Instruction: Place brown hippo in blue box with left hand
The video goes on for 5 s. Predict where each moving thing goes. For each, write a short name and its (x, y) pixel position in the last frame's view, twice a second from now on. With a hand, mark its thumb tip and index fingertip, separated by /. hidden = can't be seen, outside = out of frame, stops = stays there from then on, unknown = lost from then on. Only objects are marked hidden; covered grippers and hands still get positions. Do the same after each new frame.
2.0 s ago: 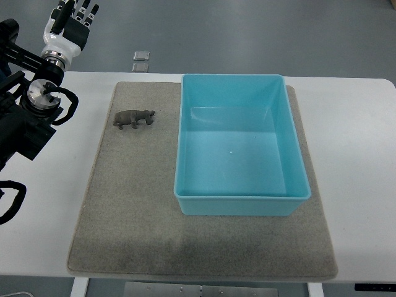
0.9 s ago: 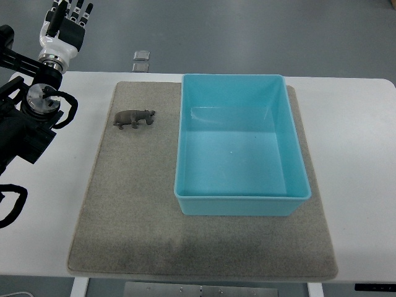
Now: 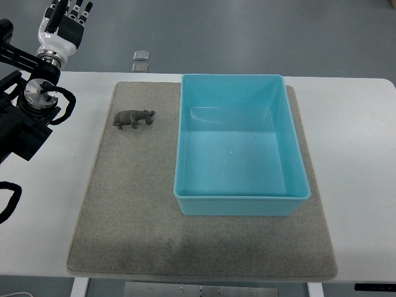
brown toy hippo: (134, 118) (134, 118) (134, 118) (134, 118) (134, 118) (134, 118) (134, 118) (134, 119) (134, 118) (141, 102) (151, 86)
left robot hand: (64, 0)/(58, 0) (117, 0)/(93, 0) (147, 28)/(130, 0) (152, 92)/(159, 47) (142, 116)/(158, 75) (133, 126)/(153, 88) (128, 129)/(148, 95) (127, 133)/(147, 107) (127, 128)/(145, 111) (134, 111)/(147, 95) (144, 94)/(155, 78)

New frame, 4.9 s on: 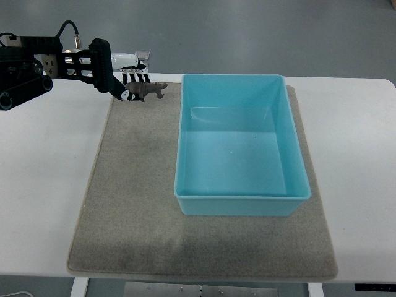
brown toy hippo: (145, 90) (170, 71) (204, 76) (228, 98) (235, 120) (237, 138) (237, 146) stops
left robot hand: (139, 98)/(149, 82) (164, 81)/(174, 63) (197, 86)/(209, 67) (220, 108)/(233, 90) (225, 125)/(243, 106) (223, 133)/(248, 107) (213, 115)/(239, 81) (194, 82)/(208, 42) (169, 45)/(163, 20) (149, 15)/(127, 4) (142, 1)/(119, 0)

